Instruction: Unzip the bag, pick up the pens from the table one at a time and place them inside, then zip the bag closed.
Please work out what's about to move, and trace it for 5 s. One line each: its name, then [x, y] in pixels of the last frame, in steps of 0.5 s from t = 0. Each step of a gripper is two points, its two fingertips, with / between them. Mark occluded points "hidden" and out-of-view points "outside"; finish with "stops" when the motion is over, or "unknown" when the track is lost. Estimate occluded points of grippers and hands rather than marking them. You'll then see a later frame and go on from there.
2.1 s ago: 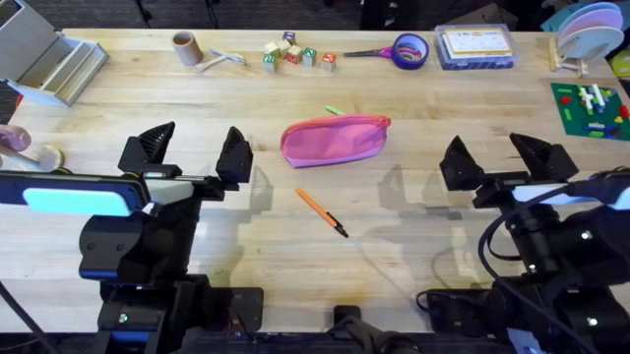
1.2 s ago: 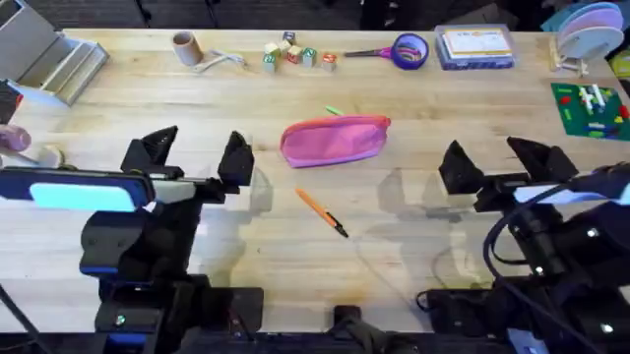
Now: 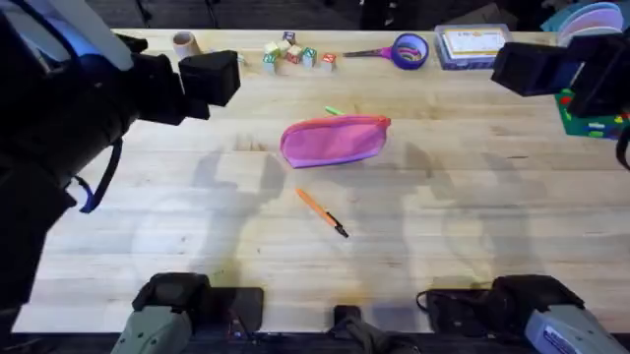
robot's left gripper: [146, 39]/[218, 50] [202, 66]/[254, 116] [228, 81]/[261, 144] [239, 100]/[265, 156] [263, 99]/[282, 146] [271, 113]/[287, 154] [285, 111]/[299, 149] [292, 121]/[301, 146] [297, 130]/[297, 131] stops
robot's right gripper: [505, 50]/[574, 47] [504, 50]/[573, 47] [503, 52]/[572, 49] [502, 55]/[570, 52] [502, 55]/[570, 53] [500, 59]/[568, 57] [500, 60]/[568, 57] [500, 60]/[568, 57] [500, 60]/[568, 57] [497, 59]/[558, 64] [440, 86]/[478, 98]

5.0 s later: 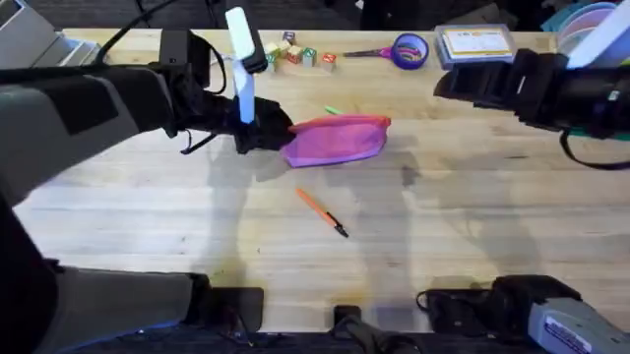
robot's right gripper: [440, 86]/[478, 98] [446, 77]/[472, 117] [425, 80]/[447, 131] [425, 80]/[447, 132] [411, 102]/[437, 148] [397, 104]/[423, 147] [387, 102]/[411, 142] [383, 110]/[398, 136] [386, 119]/[388, 123] [386, 119]/[387, 119] [390, 109]/[390, 109]

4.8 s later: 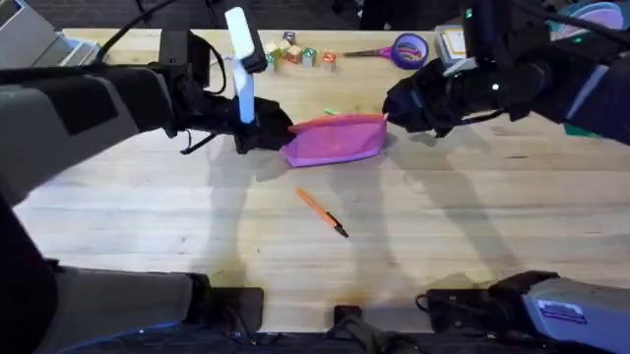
robot's left gripper: [297, 130]/[297, 131] [297, 130]/[297, 131] [296, 130]/[296, 130] [296, 130]/[296, 130] [296, 130]/[296, 130] [296, 130]/[296, 130] [296, 130]/[296, 130] [296, 128]/[297, 132] [291, 113]/[304, 150] [271, 101]/[289, 148] [259, 99]/[282, 151]
robot's right gripper: [389, 111]/[389, 111] [374, 109]/[374, 109] [333, 114]/[333, 115] [311, 115]/[311, 115] [281, 116]/[281, 116] [269, 113]/[279, 118] [279, 105]/[322, 120] [306, 97]/[357, 92] [314, 114]/[364, 103] [331, 84]/[384, 72] [338, 105]/[385, 75]

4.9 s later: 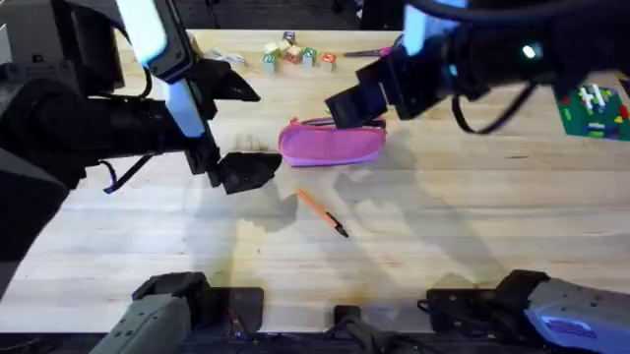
robot's right gripper: [341, 104]/[391, 79] [336, 115]/[357, 62] [341, 121]/[345, 62] [332, 99]/[332, 99] [338, 104]/[338, 103] [340, 114]/[340, 114] [339, 120]/[339, 120] [337, 125]/[337, 125] [331, 123]/[331, 123] [333, 132]/[333, 132] [332, 152]/[334, 113]

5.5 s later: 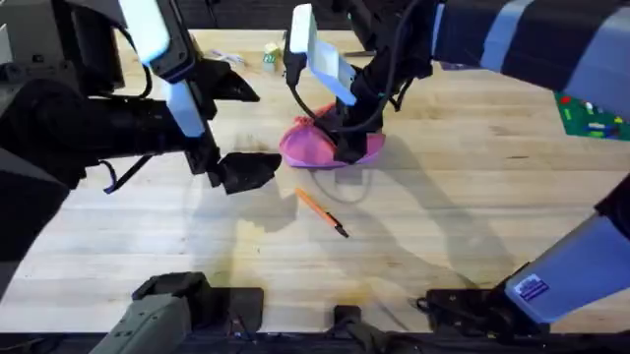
robot's right gripper: [332, 152]/[334, 113] [330, 134]/[340, 91] [329, 99]/[353, 59] [340, 64]/[374, 34] [341, 56]/[376, 28] [346, 57]/[381, 29] [345, 57]/[382, 32] [359, 48]/[402, 25] [363, 46]/[403, 32] [377, 53]/[416, 42] [338, 89]/[370, 69]

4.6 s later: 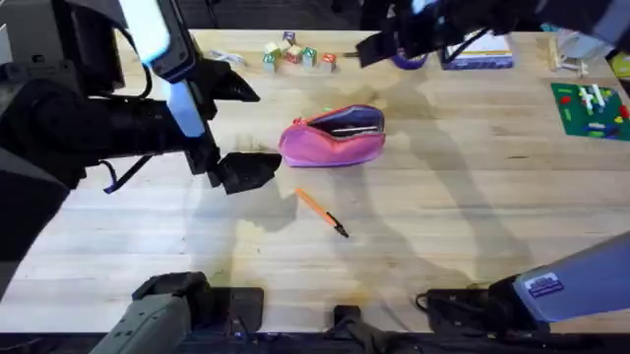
green pen: [350, 119] [350, 119] [350, 119] hidden [351, 118] [351, 117] [357, 101] [363, 86] [367, 79] [365, 88] [358, 115]
robot's right gripper: [365, 56]/[404, 44] [337, 93]/[367, 74] [336, 110]/[364, 92] [335, 117]/[353, 105] [343, 112]/[346, 110] [346, 108]/[346, 108] [351, 92]/[351, 92] [355, 76]/[355, 76] [373, 54]/[373, 54] [355, 84]/[355, 84] [345, 116]/[345, 116]

